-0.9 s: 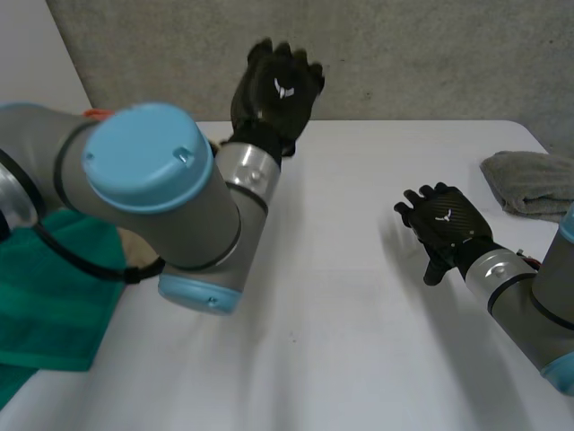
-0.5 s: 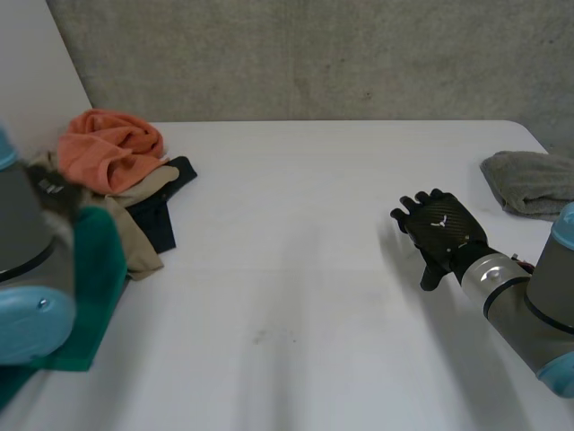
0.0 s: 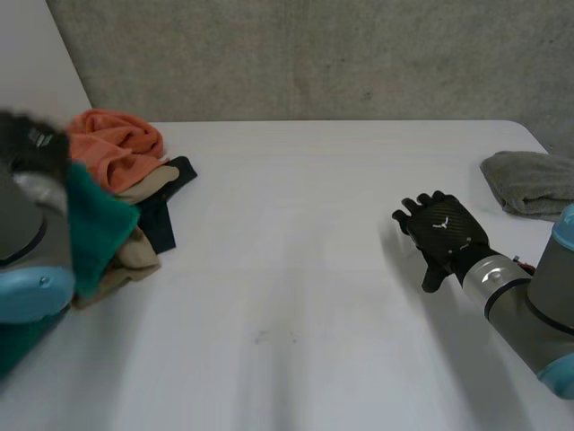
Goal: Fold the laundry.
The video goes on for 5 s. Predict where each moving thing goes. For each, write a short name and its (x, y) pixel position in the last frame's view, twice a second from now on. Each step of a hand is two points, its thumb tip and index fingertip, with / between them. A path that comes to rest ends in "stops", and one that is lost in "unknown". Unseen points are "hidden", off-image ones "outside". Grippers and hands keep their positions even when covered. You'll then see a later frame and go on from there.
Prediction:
green towel: (58, 256) (300, 253) (286, 258) (280, 259) (286, 253) (309, 236) (330, 251) (332, 13) (343, 144) (349, 222) (346, 222)
left robot hand: (70, 171)/(68, 139) (345, 232)/(363, 181) (232, 265)/(252, 199) (173, 282)/(194, 215) (197, 275)/(216, 226) (202, 268)/(220, 232) (170, 208)/(184, 175) outside outside (191, 206)/(202, 156) (189, 205)/(200, 155)
right robot hand: (429, 288)/(396, 214) (457, 265)/(430, 189) (373, 291)/(331, 217) (327, 293)/(281, 225) (337, 258)/(304, 206) (386, 226)/(358, 175) (493, 221)/(457, 184) (538, 13)/(522, 4) (522, 166)/(492, 119) (485, 264)/(451, 202) (416, 280)/(393, 237)

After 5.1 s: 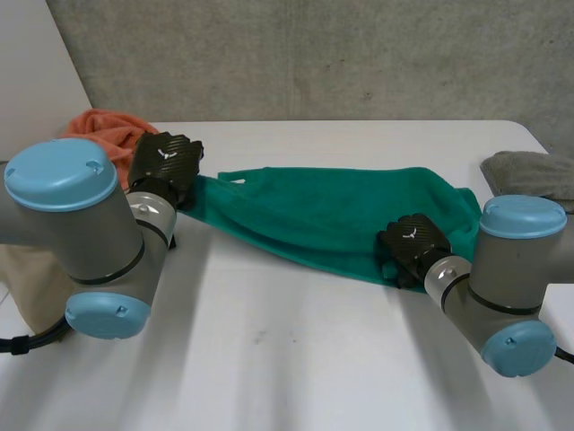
green towel: (345, 222) (332, 245) (340, 162) (332, 58) (327, 229) (345, 268) (344, 242) stops
left robot hand: (188, 205)/(199, 154) (140, 253)/(156, 210) (130, 125)/(136, 95) (139, 49)/(136, 18) (162, 280)/(178, 238) (163, 296)/(179, 265) (183, 211)/(189, 175) (189, 203)/(196, 143) (187, 220)/(204, 154) (182, 216)/(197, 147) (176, 240)/(195, 160)
right robot hand: (403, 284)/(381, 244) (506, 296)/(477, 258) (559, 139)/(542, 108) (541, 56)/(529, 13) (533, 268)/(497, 227) (561, 304)/(531, 272) (497, 220)/(481, 191) (488, 210)/(468, 165) (489, 242)/(462, 180) (496, 263)/(474, 209) (520, 270)/(503, 226)

